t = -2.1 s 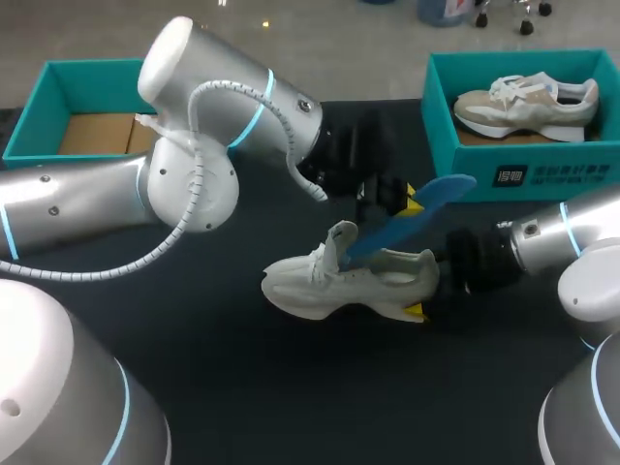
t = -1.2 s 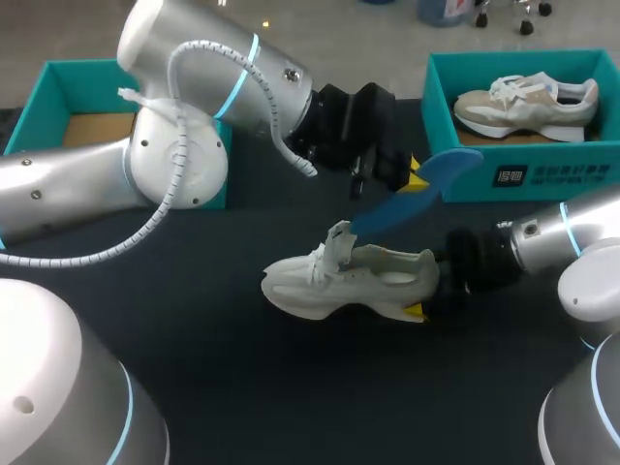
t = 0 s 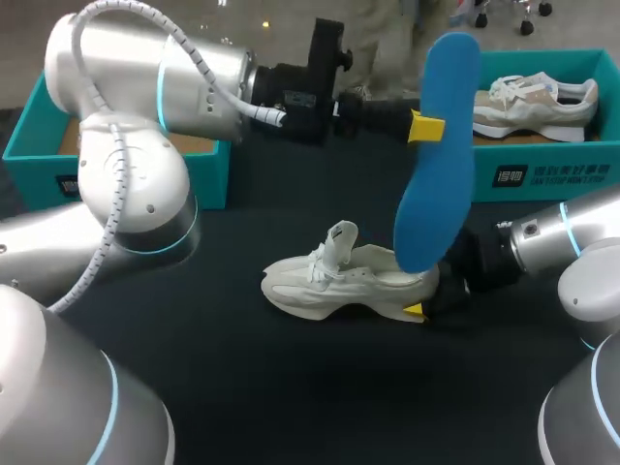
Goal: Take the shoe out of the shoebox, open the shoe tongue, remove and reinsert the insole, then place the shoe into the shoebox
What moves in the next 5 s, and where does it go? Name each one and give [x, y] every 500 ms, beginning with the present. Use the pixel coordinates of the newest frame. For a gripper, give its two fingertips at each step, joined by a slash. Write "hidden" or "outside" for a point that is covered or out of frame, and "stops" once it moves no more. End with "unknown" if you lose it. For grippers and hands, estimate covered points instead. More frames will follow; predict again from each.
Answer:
blue and black insole: [439, 155] [422, 177] [404, 178] [385, 178] stops
left gripper: [444, 131]/[437, 125] [418, 139]/[413, 138] [397, 142]/[392, 141] [375, 145]/[371, 144] stops
right gripper: [404, 310]/[401, 271] [404, 310]/[401, 271] [404, 310]/[401, 271] [404, 310]/[401, 271] [404, 310]/[401, 271] [405, 312]/[400, 267] [405, 310]/[398, 261] [406, 304]/[393, 255] [407, 299]/[389, 249] [406, 291]/[385, 244] [403, 284]/[382, 240]

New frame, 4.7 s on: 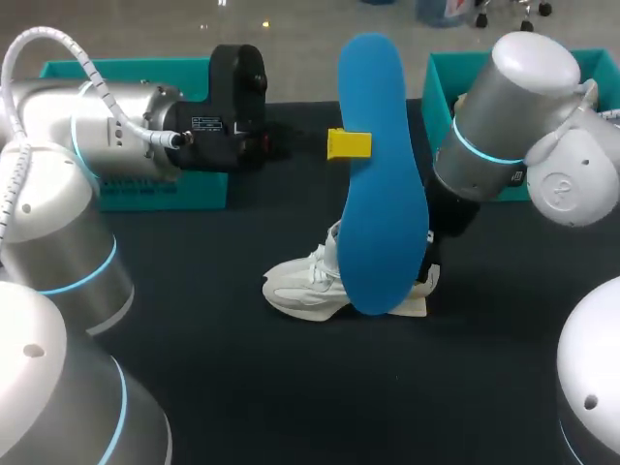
white sneaker: [352, 277] [352, 277] [352, 277] [352, 277] [352, 277] [351, 276] [349, 267] [349, 250] [359, 234] [360, 236] [359, 244]
right gripper: [405, 287]/[383, 242] [401, 283]/[382, 238] [389, 278]/[378, 236] [377, 273]/[374, 233] [373, 264]/[372, 244] [371, 257]/[372, 250] [373, 255]/[376, 250] [375, 247]/[380, 244] [378, 240]/[384, 238] [380, 242]/[385, 240] [377, 252]/[387, 246]

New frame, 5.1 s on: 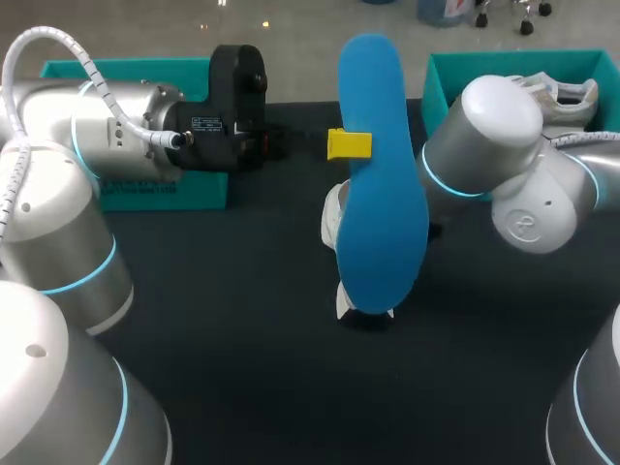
blue and black insole: [382, 178] [382, 178] [382, 178] [382, 178] [379, 178] [364, 178] [354, 177] [355, 188] [360, 198] [361, 208] [357, 220]
left gripper: [371, 145]/[367, 144] [371, 145]/[367, 144] [371, 145]/[367, 144] [371, 145]/[367, 144] [368, 148]/[365, 147] [356, 163]/[353, 158] [348, 170]/[345, 165] [348, 188]/[347, 183] [353, 201]/[354, 195] [351, 213]/[356, 207] [345, 231]/[349, 226]
right gripper: [376, 254]/[387, 247] [398, 253]/[391, 227] [417, 250]/[394, 209] [421, 230]/[406, 191] [430, 208]/[423, 167] stops

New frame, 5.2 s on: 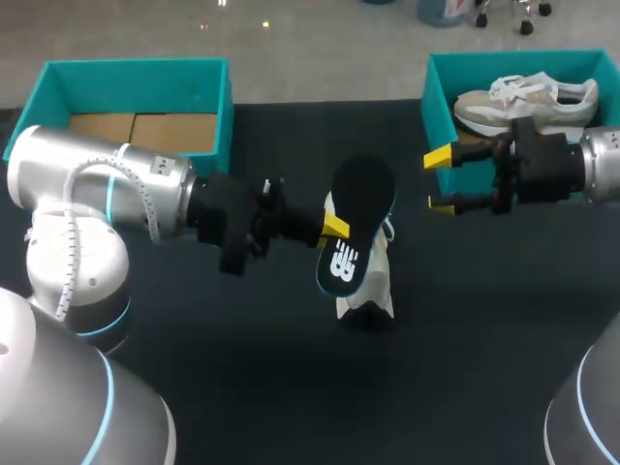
blue and black insole: [356, 224] [378, 218] [391, 216] [399, 220] [399, 226] [394, 235] [386, 245] [387, 244] stops
left gripper: [345, 235]/[349, 231] [370, 232]/[374, 226] [386, 231]/[390, 225] [376, 242]/[390, 214] [353, 243]/[383, 199] [331, 232]/[376, 190] [324, 226]/[378, 189] [320, 212]/[381, 184] [326, 199]/[390, 182] [332, 185]/[400, 180] [336, 181]/[404, 179]
right gripper: [429, 203]/[424, 163] [414, 207]/[409, 174] [403, 201]/[400, 185] [405, 198]/[403, 193] [405, 205]/[403, 200] [400, 214]/[398, 208] [390, 223]/[388, 219] stops

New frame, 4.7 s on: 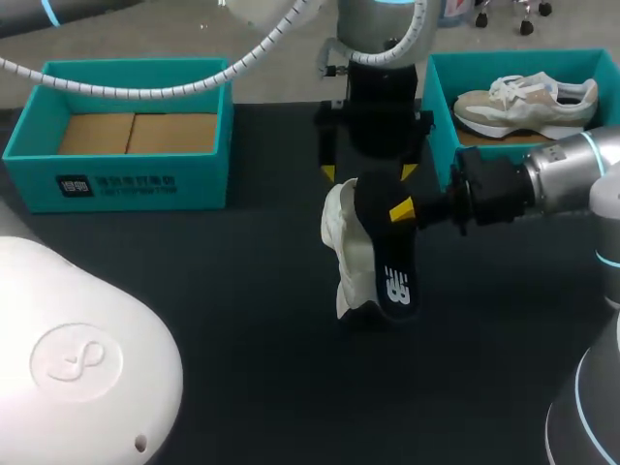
blue and black insole: [389, 244] [392, 241] [392, 241] [392, 236] [391, 232] [394, 230] stops
left gripper: [334, 182]/[402, 179] [337, 180]/[405, 179] [336, 180]/[405, 179] [346, 185]/[415, 184] [356, 189]/[424, 188] [354, 186]/[422, 177] [352, 183]/[419, 166] [337, 187]/[401, 161] [335, 191]/[392, 158] [337, 192]/[387, 156] [339, 192]/[382, 152]
right gripper: [392, 222]/[390, 217] [395, 220]/[393, 215] [395, 220]/[393, 215] [395, 216]/[393, 211] [395, 212]/[393, 207] [399, 211]/[397, 206] [402, 210]/[400, 206] stops

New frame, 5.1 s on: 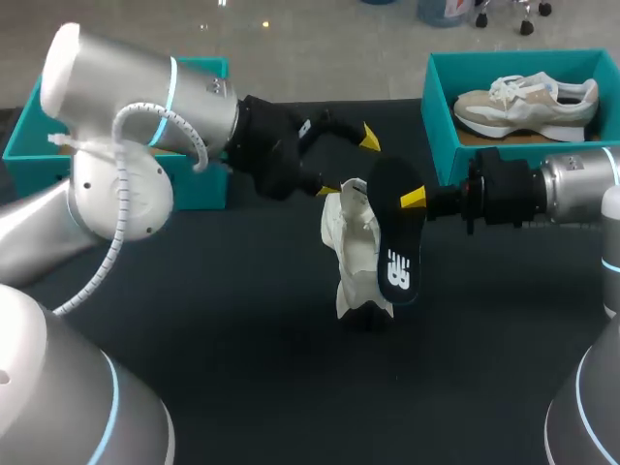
blue and black insole: [396, 230] [396, 230] [398, 226] [393, 218] [388, 214] stops
left gripper: [340, 192]/[380, 150] [341, 198]/[374, 154] [342, 210]/[366, 169] [357, 214]/[374, 172] [370, 213]/[381, 179] [381, 206]/[387, 192] [386, 204]/[390, 198] stops
right gripper: [403, 207]/[401, 202] [403, 207]/[401, 202] [405, 203]/[403, 199] [400, 196]/[398, 191] [396, 192]/[394, 188] [393, 194]/[391, 189] [396, 206]/[392, 187] [414, 219]/[406, 178] [426, 223]/[416, 173] [464, 223]/[451, 178] [511, 229]/[493, 189]

